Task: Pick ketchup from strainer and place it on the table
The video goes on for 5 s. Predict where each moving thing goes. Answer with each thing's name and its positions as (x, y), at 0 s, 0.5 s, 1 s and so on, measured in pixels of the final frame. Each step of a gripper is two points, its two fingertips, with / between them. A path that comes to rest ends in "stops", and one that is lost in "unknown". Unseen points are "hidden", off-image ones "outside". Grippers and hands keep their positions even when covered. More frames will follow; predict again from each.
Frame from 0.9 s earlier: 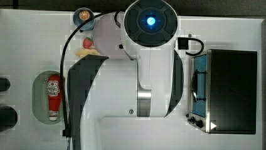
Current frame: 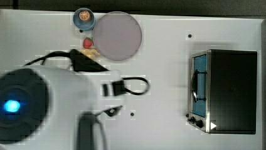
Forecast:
red ketchup bottle: hidden (55, 96) (55, 96) (55, 96) (55, 96) (55, 96) (55, 94) (53, 91) (60, 82) (78, 68) hidden
gripper: (112, 102)/(86, 85) (72, 101)/(48, 93) (45, 103)/(20, 101) (53, 103)/(32, 103) (58, 104)/(39, 103) (64, 104)/(45, 103) (61, 100)/(49, 99) (60, 103)/(48, 102) (49, 90)/(34, 88) (74, 79)/(59, 76) (136, 67)/(121, 61)

